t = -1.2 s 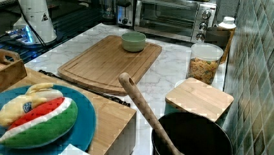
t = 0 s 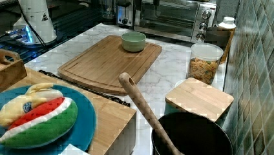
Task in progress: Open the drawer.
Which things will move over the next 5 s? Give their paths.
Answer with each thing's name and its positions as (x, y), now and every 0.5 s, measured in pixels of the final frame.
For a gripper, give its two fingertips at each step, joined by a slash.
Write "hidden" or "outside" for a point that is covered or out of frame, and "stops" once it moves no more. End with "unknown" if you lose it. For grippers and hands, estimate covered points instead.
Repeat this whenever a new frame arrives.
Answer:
black robot gripper: outside outside (91, 54)/(114, 44) (79, 68)/(105, 57) (81, 73)/(107, 62) (81, 78)/(105, 67) (81, 83)/(104, 72) (79, 86)/(102, 80) (77, 88)/(102, 85) (76, 89)/(103, 85) (75, 91)/(101, 89)

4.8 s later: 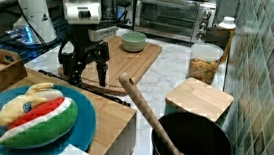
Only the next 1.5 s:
black robot gripper: (76, 90)/(103, 86) (74, 92)/(98, 92) (73, 93)/(98, 94) (72, 92)/(102, 92)

